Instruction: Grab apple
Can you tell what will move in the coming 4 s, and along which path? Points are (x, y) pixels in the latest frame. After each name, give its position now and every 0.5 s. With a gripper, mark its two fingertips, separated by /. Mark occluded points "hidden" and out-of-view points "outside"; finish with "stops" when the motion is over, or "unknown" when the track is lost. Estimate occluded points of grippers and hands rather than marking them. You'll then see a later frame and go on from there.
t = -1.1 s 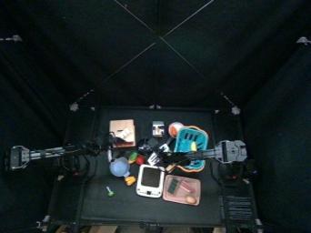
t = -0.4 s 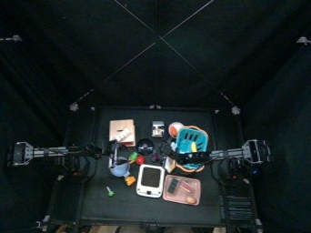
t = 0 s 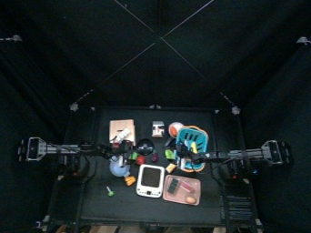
robot's left gripper: (139, 152)/(137, 164) (143, 151)/(143, 162) (143, 155)/(143, 166) (143, 155)/(143, 166) (143, 156)/(142, 167) (142, 155)/(141, 166) (144, 153)/(144, 164) stops
robot's right gripper: (163, 160)/(164, 149) (170, 161)/(172, 150) stops

